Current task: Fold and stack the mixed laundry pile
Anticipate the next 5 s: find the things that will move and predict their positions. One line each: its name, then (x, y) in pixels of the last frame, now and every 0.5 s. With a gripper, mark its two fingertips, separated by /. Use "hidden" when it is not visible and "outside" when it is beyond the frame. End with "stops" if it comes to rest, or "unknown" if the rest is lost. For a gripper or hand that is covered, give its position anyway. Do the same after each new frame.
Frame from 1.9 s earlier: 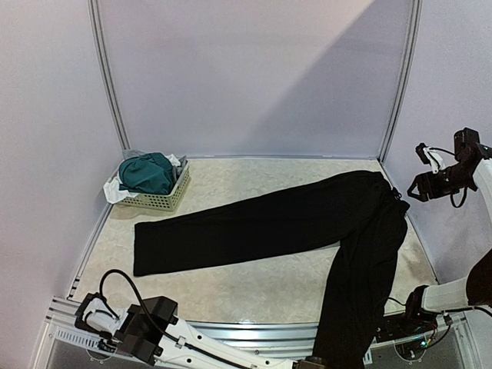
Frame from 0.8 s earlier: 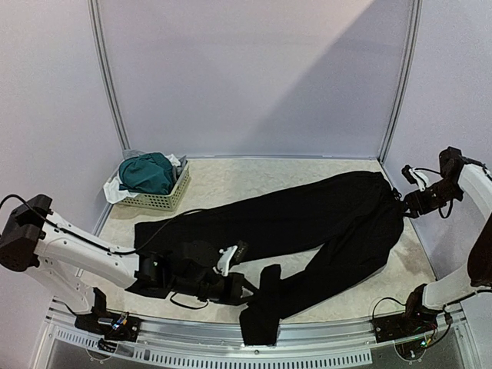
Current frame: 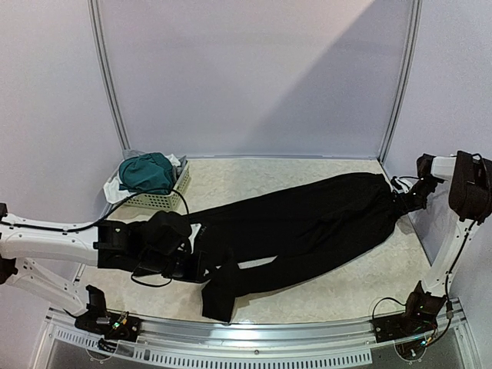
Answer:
black trousers: (286, 234) (283, 237) (286, 240) (289, 244) (291, 246) (291, 246) (291, 246) (294, 248) (299, 249) stops
robot's left gripper: (215, 273)/(218, 273) (178, 223)/(193, 223) (162, 239)/(175, 242) (174, 214)/(187, 219) (226, 204)/(237, 208) (278, 274)/(284, 291) (288, 281)/(289, 288) (297, 309)/(297, 309) (304, 318)/(304, 326) (265, 216)/(274, 222) (242, 225)/(250, 229)
robot's right gripper: (395, 214)/(405, 211) (399, 218)/(400, 217) (418, 233)/(419, 233) (423, 231)/(433, 227) (382, 193)/(389, 188) (365, 199)/(373, 195) (368, 212)/(375, 207) (369, 225)/(376, 220) (370, 230)/(377, 224) (368, 200)/(375, 195) (365, 208)/(374, 203)

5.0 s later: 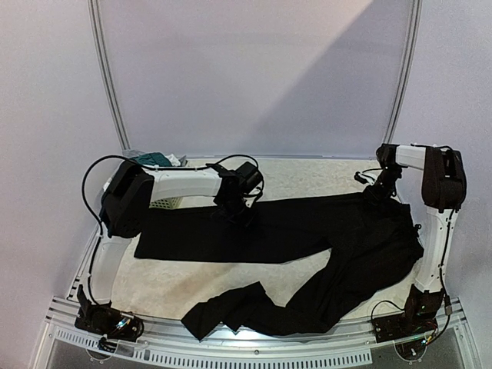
pale green basket of laundry: (151, 184) (151, 183) (151, 183) (151, 183) (148, 176) stops
robot's left gripper: (240, 224)/(249, 228) (230, 207)/(242, 213) (180, 180)/(196, 186) (157, 202)/(167, 206) (166, 188)/(175, 193) (175, 202)/(179, 203) (171, 216)/(172, 217) (171, 200)/(173, 201) (191, 182)/(204, 189) (205, 287)/(218, 301) (207, 302)/(219, 315)
robot's right gripper: (365, 209)/(374, 203) (366, 204)/(376, 198) (368, 191)/(379, 186) (369, 190)/(380, 185) (369, 199)/(380, 194) (371, 204)/(380, 198) (373, 207)/(382, 201) (373, 204)/(382, 198) (385, 207)/(394, 198) (405, 274)/(409, 257) (403, 283)/(405, 266)

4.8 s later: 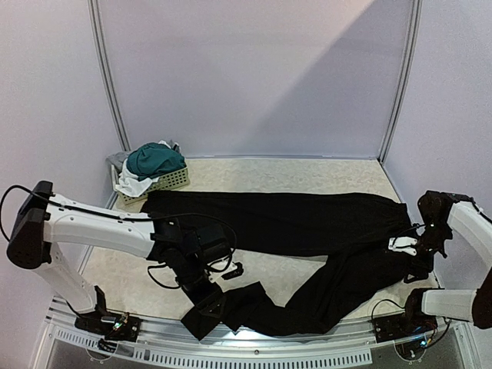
robot's left gripper: (208, 303)/(221, 316) (212, 307)/(212, 307) (203, 261)/(203, 261) (175, 297)/(178, 306) (195, 275)/(207, 278) (158, 302)/(180, 300) (143, 307)/(165, 305) (171, 325)/(185, 322) (151, 262)/(151, 262) (181, 261)/(181, 259) (155, 196)/(176, 188)
robot's right gripper: (406, 281)/(408, 263) (405, 276)/(405, 276) (415, 275)/(415, 275) (414, 268)/(414, 266) (368, 237)/(368, 227) (337, 228)/(338, 219) stops

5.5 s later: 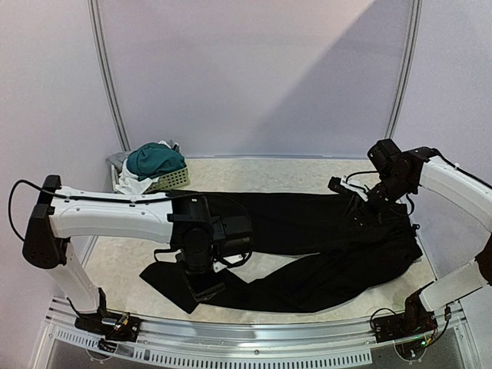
robot's left gripper: (197, 279)/(208, 299) (190, 299)/(198, 310) (192, 297)/(192, 297) (166, 220)/(166, 220) (158, 211)/(166, 220) (166, 249)/(172, 259) (161, 257)/(164, 268) (158, 260)/(158, 260) (162, 245)/(162, 245) (159, 245)/(159, 245) (150, 240)/(150, 240)
robot's right gripper: (341, 230)/(343, 220) (343, 233)/(345, 223) (343, 233)/(345, 224) (344, 232)/(347, 223) (353, 237)/(356, 226) (361, 248)/(363, 237) (363, 252)/(366, 239) (376, 251)/(378, 240) (419, 260)/(420, 246) (417, 278)/(415, 263) (416, 270)/(413, 255)

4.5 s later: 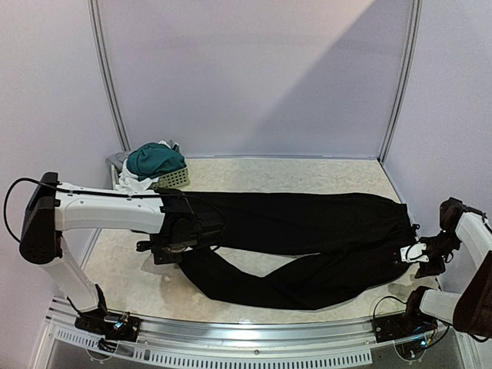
black trousers: (285, 240) (284, 238) (284, 238) (283, 238) (282, 238) (276, 232) (269, 225) stops
robot's left gripper: (159, 245)/(159, 245) (149, 240)/(149, 240) (144, 236)/(144, 236) (144, 236)/(144, 236) (143, 232)/(143, 232) (127, 211)/(127, 211) (125, 201)/(125, 201) (136, 189)/(136, 189) (148, 194)/(148, 194) (148, 169)/(153, 180) (188, 201)/(197, 210)
robot's right gripper: (417, 277)/(415, 262) (416, 269)/(413, 253) (421, 259)/(417, 244) (417, 265)/(414, 251) (416, 255)/(416, 254) (427, 230)/(427, 229) (421, 211)/(421, 210) (414, 199)/(414, 199) (404, 200)/(404, 200) (397, 193)/(404, 190) (373, 211)/(379, 203)

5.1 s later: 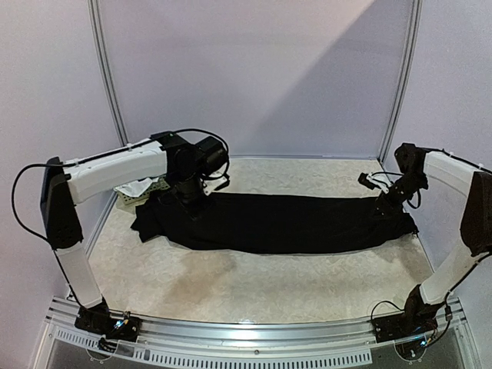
black trousers: (272, 222) (272, 222) (272, 223) (271, 227) (267, 237) (259, 251) (255, 258) (255, 258) (257, 254) stops
robot's left gripper: (195, 210)/(204, 219) (219, 242)/(228, 249) (227, 245)/(233, 255) (232, 245)/(233, 248) (234, 268)/(234, 268) (221, 304)/(223, 311) (218, 225)/(228, 235) (193, 226)/(204, 233) (158, 225)/(171, 232) (150, 229)/(163, 234) (134, 233)/(149, 234)
robot's right gripper: (370, 217)/(376, 209) (368, 237)/(373, 230) (368, 237)/(374, 230) (368, 237)/(374, 230) (371, 240)/(376, 232) (377, 227)/(383, 217) (375, 205)/(386, 199) (381, 209)/(385, 208) (390, 203)/(394, 202) (381, 203)/(392, 204) (385, 210)/(388, 210)

